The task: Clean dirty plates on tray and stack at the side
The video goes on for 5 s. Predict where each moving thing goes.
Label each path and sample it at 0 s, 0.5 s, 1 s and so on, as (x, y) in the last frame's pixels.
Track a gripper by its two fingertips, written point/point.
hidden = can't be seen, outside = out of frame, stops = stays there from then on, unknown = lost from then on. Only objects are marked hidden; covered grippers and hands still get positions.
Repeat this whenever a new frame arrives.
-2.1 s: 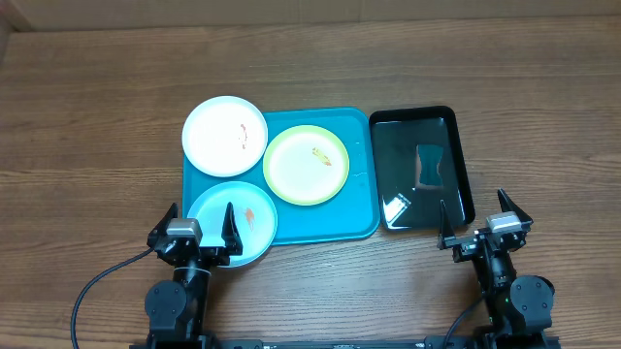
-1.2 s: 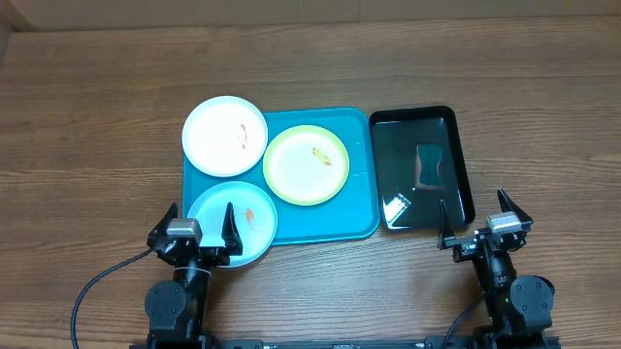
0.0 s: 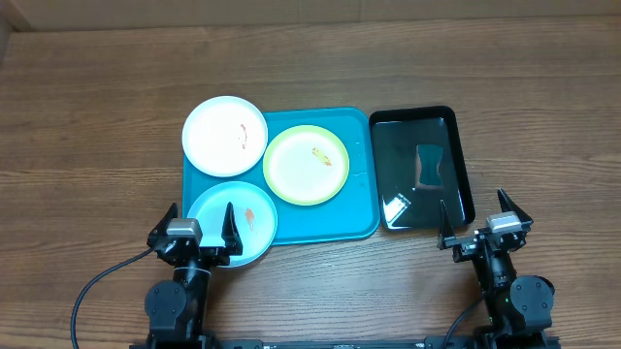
robot's left gripper: (178, 205)/(229, 205) (178, 205)/(229, 205) (179, 204)/(230, 204) (182, 197)/(236, 203) (215, 169)/(257, 165) (234, 175)/(263, 167) (223, 175)/(246, 168) (241, 182)/(241, 182) (252, 186)/(264, 184) (259, 188)/(274, 186) (261, 185)/(276, 183)

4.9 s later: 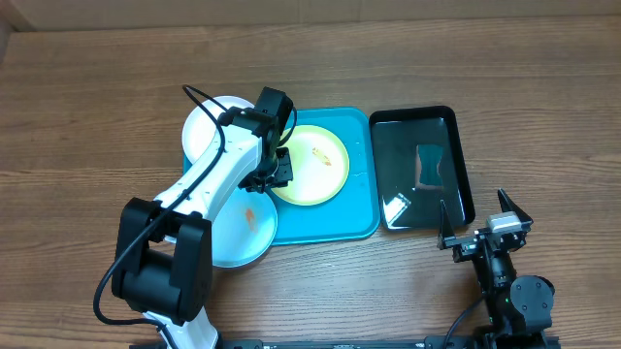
robot's left gripper: (261, 185)/(276, 183) (262, 183)/(279, 180) (259, 177)/(276, 173) stops
robot's right gripper: (442, 203)/(496, 191) (430, 208)/(481, 190) (439, 203)/(492, 185) (428, 167)/(478, 159) (422, 150)/(461, 151) (423, 163)/(448, 164) (422, 161)/(445, 162) (421, 171)/(444, 172) (422, 167)/(438, 168) (425, 170)/(434, 170) (430, 170)/(431, 170)

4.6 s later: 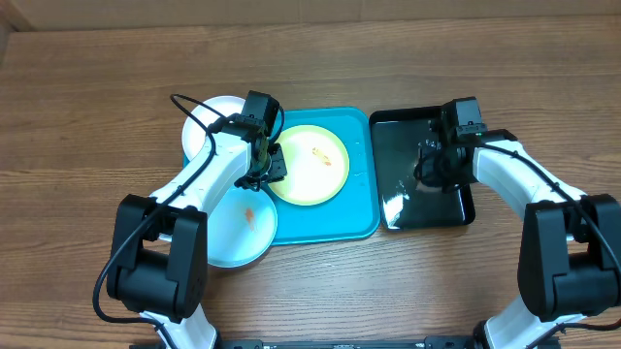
yellow-green plate: (306, 165) (306, 165) (306, 165) (306, 165) (308, 169) (314, 169) (317, 167) (320, 166) stops
robot's left gripper: (258, 179)/(275, 174) (260, 178)/(273, 174) (261, 177)/(272, 174) (262, 177)/(269, 175) (266, 178)/(266, 178) (272, 174)/(272, 174) (277, 172)/(277, 172) stops
robot's right gripper: (427, 173)/(433, 174) (430, 168)/(430, 168) (426, 165)/(426, 165) (425, 165)/(425, 165) (425, 166)/(426, 166) (428, 163)/(428, 163) (430, 170)/(430, 170) (430, 171)/(430, 171) (431, 165)/(431, 165) (433, 163)/(433, 163) (434, 159)/(434, 159)

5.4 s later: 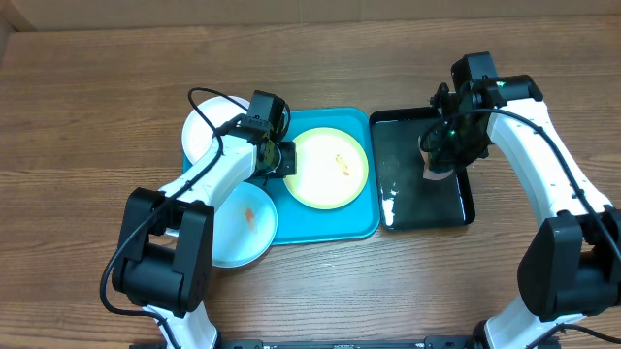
green sponge: (437, 157) (422, 151) (386, 139) (356, 144) (357, 150) (355, 156) (353, 162) (337, 167) (329, 162) (347, 159) (380, 161)
robot's right gripper: (434, 160)/(434, 160) (433, 153)/(433, 153) (375, 143)/(375, 143) (359, 146)/(359, 146) (355, 156)/(355, 155) (351, 164)/(351, 164) (352, 166)/(352, 166) (337, 175)/(337, 175) (312, 178)/(312, 178) (388, 148)/(388, 148) (424, 154)/(424, 154)

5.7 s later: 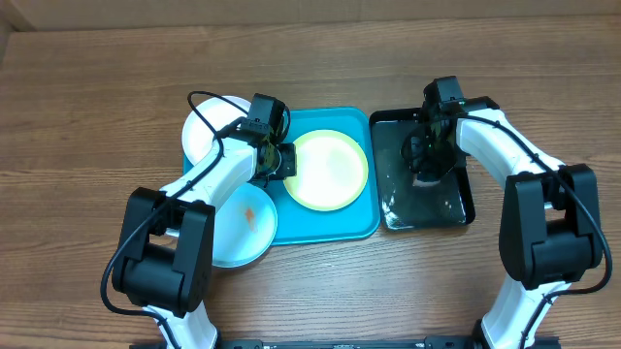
yellow-green plate: (326, 170) (326, 170) (326, 170) (326, 170) (326, 170) (326, 170) (326, 170) (327, 170) (327, 171) (328, 167) (334, 150)
robot's left gripper: (283, 169)/(284, 169) (284, 169)/(284, 169) (283, 169)/(284, 169) (283, 169)/(285, 168) (282, 169)/(285, 168) (282, 169)/(286, 169) (281, 170)/(286, 170) (284, 173)/(286, 173) (285, 172)/(286, 172) (287, 170)/(287, 170) (285, 144)/(285, 144)
robot's right gripper: (413, 169)/(435, 168) (421, 168)/(426, 168) (406, 161)/(437, 161) (410, 162)/(433, 162) (405, 166)/(435, 166) (413, 180)/(427, 180) (405, 180)/(437, 180) (407, 156)/(440, 158) (457, 112)/(498, 128) (500, 112)/(539, 136) (500, 112)/(539, 136)

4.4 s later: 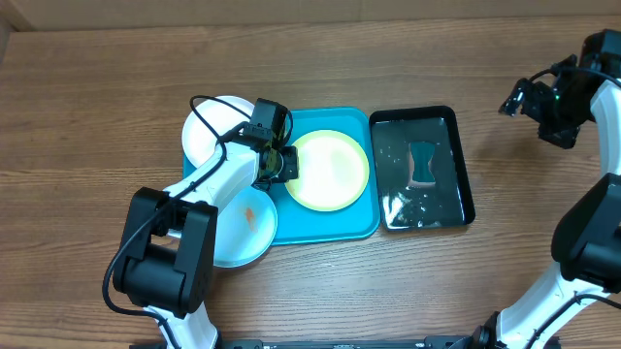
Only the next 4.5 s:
yellow-green plate: (327, 171) (330, 152) (348, 143) (367, 134) (384, 128) (407, 126) (433, 122) (450, 110) (452, 110) (445, 116)
robot's left gripper: (286, 171)/(286, 171) (289, 149)/(289, 149) (282, 134)/(282, 134) (300, 106)/(301, 106) (336, 115)/(336, 115) (370, 117)/(370, 117) (399, 113)/(399, 113) (420, 95)/(420, 95) (432, 103)/(433, 103) (420, 98)/(420, 98)

